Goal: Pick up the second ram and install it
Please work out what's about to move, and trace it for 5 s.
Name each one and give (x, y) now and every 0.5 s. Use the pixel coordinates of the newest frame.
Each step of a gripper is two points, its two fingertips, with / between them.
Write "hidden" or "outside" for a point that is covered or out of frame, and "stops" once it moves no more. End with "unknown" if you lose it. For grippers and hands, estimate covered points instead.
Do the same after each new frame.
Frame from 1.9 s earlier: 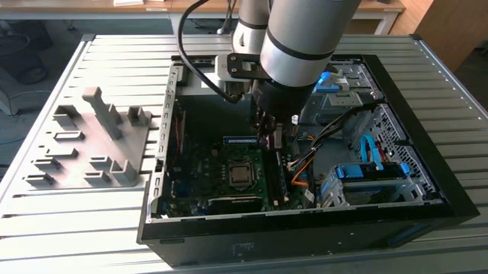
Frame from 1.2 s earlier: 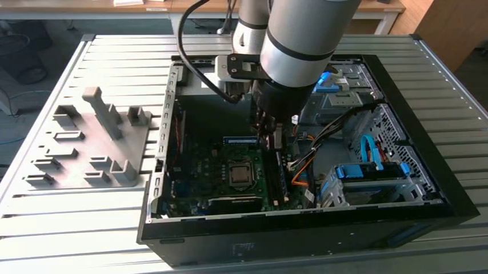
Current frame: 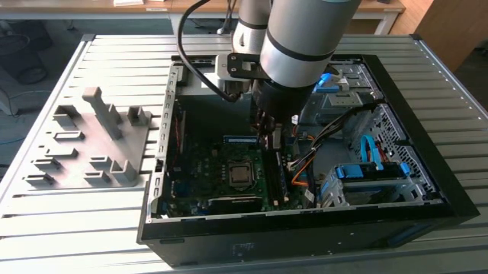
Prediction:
gripper: (261, 142)/(261, 144) (262, 142)/(262, 144) (263, 141)/(262, 143) (264, 141)/(263, 143) (265, 141)/(264, 143) (265, 140)/(265, 142) (266, 140)/(265, 142) (267, 140)/(266, 142) stops

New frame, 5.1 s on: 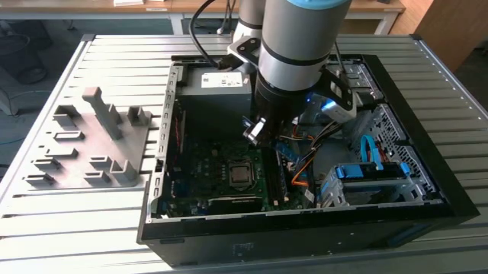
gripper: (271, 142)/(269, 144) (271, 143)/(270, 145) (272, 145)/(271, 146) (273, 145)/(271, 146) (273, 146)/(271, 147) (274, 147)/(272, 148) (274, 148)/(272, 149) stops

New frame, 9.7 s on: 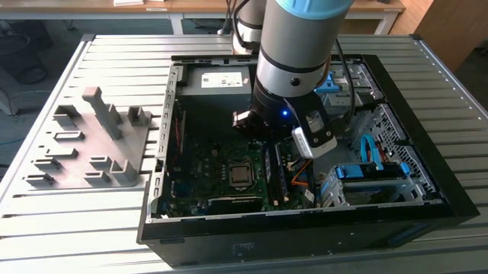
gripper: (267, 149)/(265, 149) (267, 150)/(265, 150) (267, 151)/(265, 151) (267, 152)/(264, 152) (267, 153)/(264, 153) (266, 154)/(264, 154) (266, 155)/(264, 155) stops

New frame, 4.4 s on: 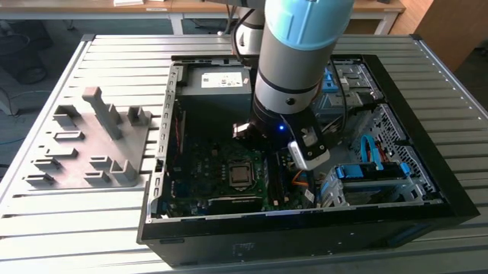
gripper: (266, 157)/(264, 157) (265, 159)/(263, 159) (265, 158)/(263, 158) (264, 160)/(262, 160) (265, 160)/(263, 160) (266, 161)/(264, 161) (268, 163)/(266, 163) (270, 165)/(268, 165) stops

